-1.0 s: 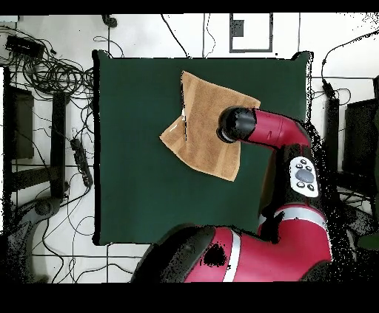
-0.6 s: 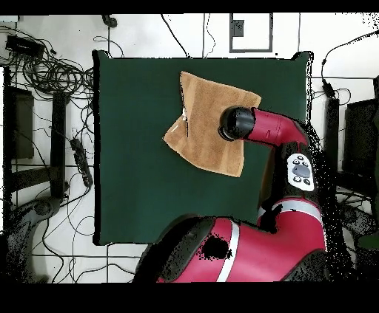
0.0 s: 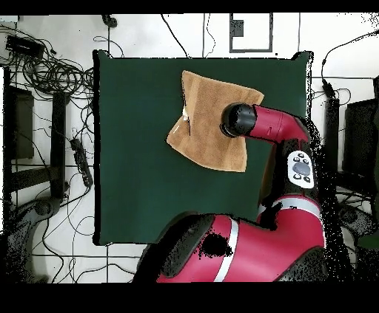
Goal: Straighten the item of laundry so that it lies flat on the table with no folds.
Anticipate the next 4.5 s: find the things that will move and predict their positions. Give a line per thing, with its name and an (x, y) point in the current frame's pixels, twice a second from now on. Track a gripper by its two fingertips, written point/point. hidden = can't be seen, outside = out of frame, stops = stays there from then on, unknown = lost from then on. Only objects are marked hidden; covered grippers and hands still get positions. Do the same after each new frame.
tan towel: (215, 121) (220, 122) (243, 127) (270, 137) (274, 140) stops
gripper: (242, 117)/(242, 117) (243, 117)/(243, 117) (277, 131)/(277, 131) (313, 149)/(315, 151) (312, 149)/(320, 157) (308, 146)/(316, 154) (307, 142)/(315, 150) (310, 141)/(318, 149) (314, 138)/(322, 147) (317, 135)/(325, 143)

